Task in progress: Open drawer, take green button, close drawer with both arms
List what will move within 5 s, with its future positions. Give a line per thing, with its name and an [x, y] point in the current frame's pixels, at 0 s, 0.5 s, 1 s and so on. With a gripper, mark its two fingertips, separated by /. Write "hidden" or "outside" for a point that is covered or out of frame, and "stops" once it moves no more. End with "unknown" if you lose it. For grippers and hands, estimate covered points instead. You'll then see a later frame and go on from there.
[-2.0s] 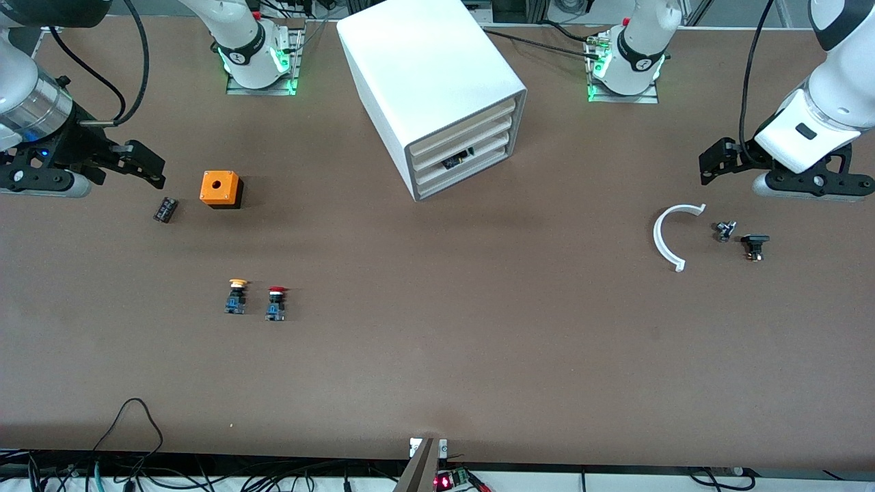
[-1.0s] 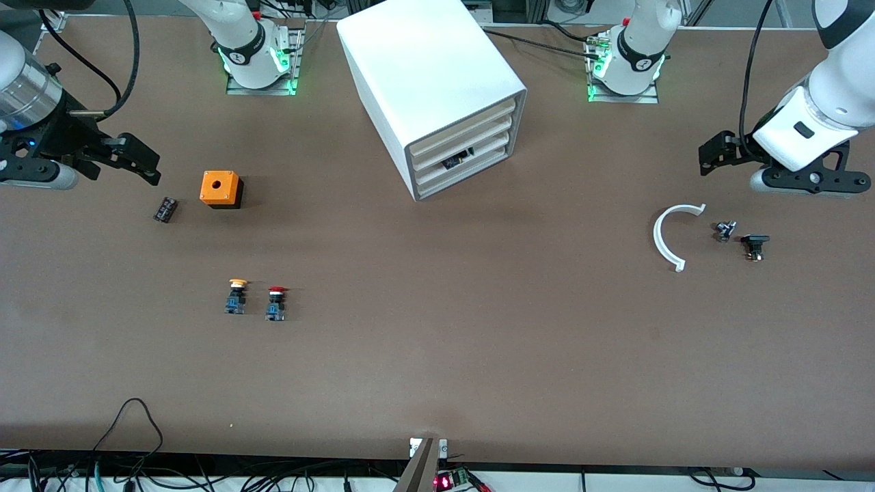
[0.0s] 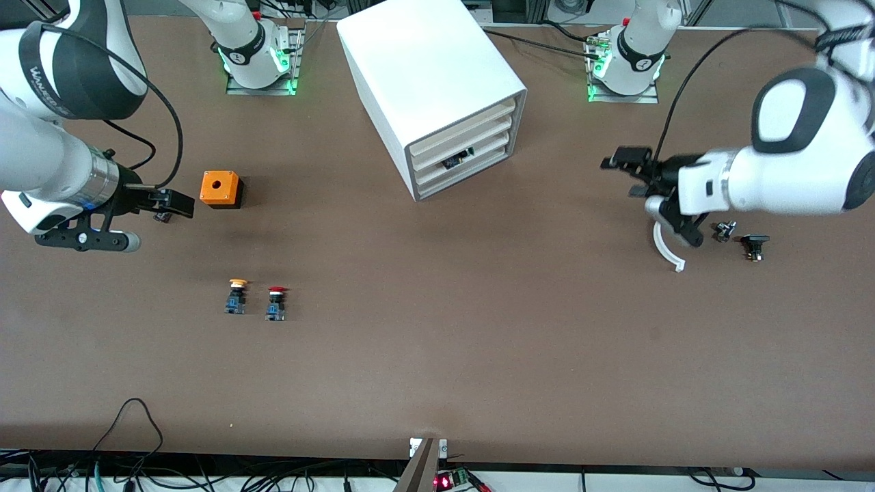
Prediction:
green push button: [458, 159] [458, 159] [458, 159] [458, 159] [458, 159] [458, 159] [459, 159] [460, 161] [470, 181] [482, 205] [489, 215]
white drawer: [439, 124] [439, 124] [439, 124] [439, 124] [439, 124] [439, 124] [439, 125] [440, 127] [451, 143] [463, 163] [470, 173]
robot's left gripper: [603, 163]/[629, 188] [551, 190]/[563, 211] [518, 177]/[523, 198] [501, 156]/[504, 173] [497, 150]/[498, 165] [489, 144]/[489, 157] [481, 139]/[480, 144] [483, 145]/[483, 147] [495, 170]/[495, 172] [508, 194]/[509, 195] [514, 209]/[515, 213]
robot's right gripper: [140, 209]/[189, 213] [160, 226]/[205, 232] [198, 227]/[240, 242] [237, 234]/[274, 257] [264, 235]/[297, 263] [291, 240]/[319, 273] [309, 251]/[333, 287] [335, 257]/[356, 293] [372, 244]/[394, 278] [409, 223]/[437, 251] [445, 203]/[474, 228]

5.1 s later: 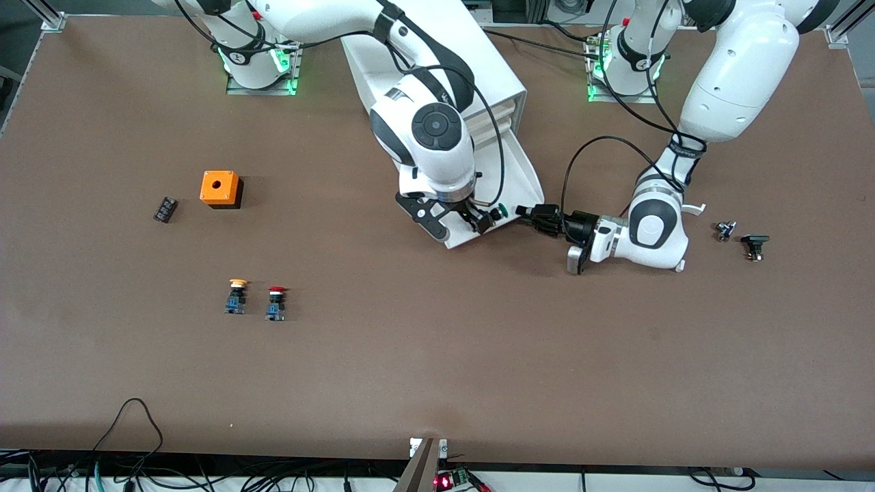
green push button: [489, 216] [489, 216] [489, 216] [489, 216] [490, 216] [490, 217] [483, 219] [406, 263] [334, 291] [312, 306] [317, 309]
robot's left gripper: [515, 211]/[516, 215] [540, 214]/[549, 225] [579, 212]/[607, 221] [609, 216]/[648, 224] [638, 219]/[687, 227] [657, 228]/[710, 235] [653, 230]/[705, 233] [611, 258]/[657, 251] [556, 270]/[591, 255] [515, 257]/[547, 241] [485, 226]/[517, 211]
robot's right gripper: [447, 203]/[475, 228] [466, 212]/[490, 239] [478, 209]/[500, 236] [478, 211]/[498, 236] [480, 215]/[495, 233] [483, 217]/[493, 229] [471, 220]/[483, 231] [391, 271]/[408, 277] [308, 307]/[325, 309] [303, 315]/[319, 314] [309, 319]/[324, 318]

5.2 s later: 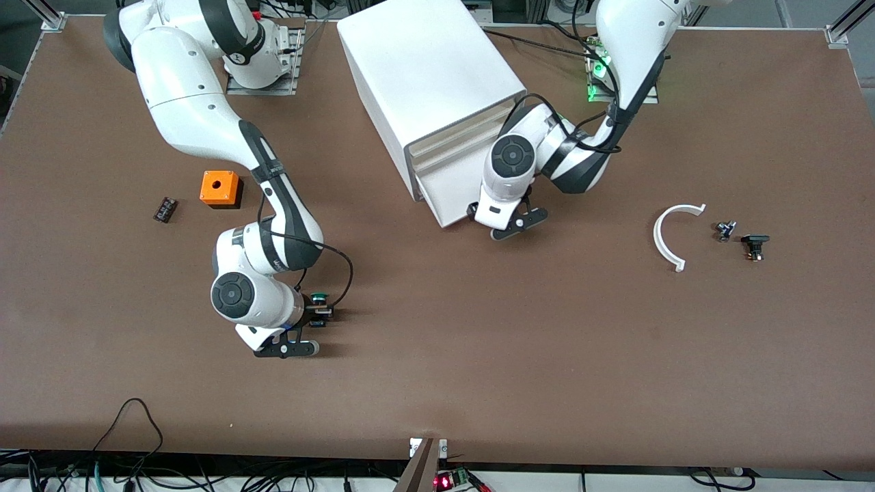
white drawer: [461, 156] [445, 133] [439, 124] stops
robot's left gripper: [480, 215]/[512, 200] [466, 190]/[499, 178] [459, 176]/[491, 163] [457, 171]/[489, 159] [462, 171]/[496, 158] [519, 205]/[562, 199] [609, 226]/[660, 233] [693, 212]/[747, 221] [710, 193]/[764, 200] [702, 189]/[755, 197] [705, 183]/[758, 191]
robot's right gripper: [309, 317]/[325, 317] [310, 316]/[325, 316] [282, 321]/[315, 321] [206, 321]/[248, 324] [120, 274]/[166, 279] [98, 208]/[147, 213] [83, 178]/[136, 182] [74, 167]/[129, 172] stops

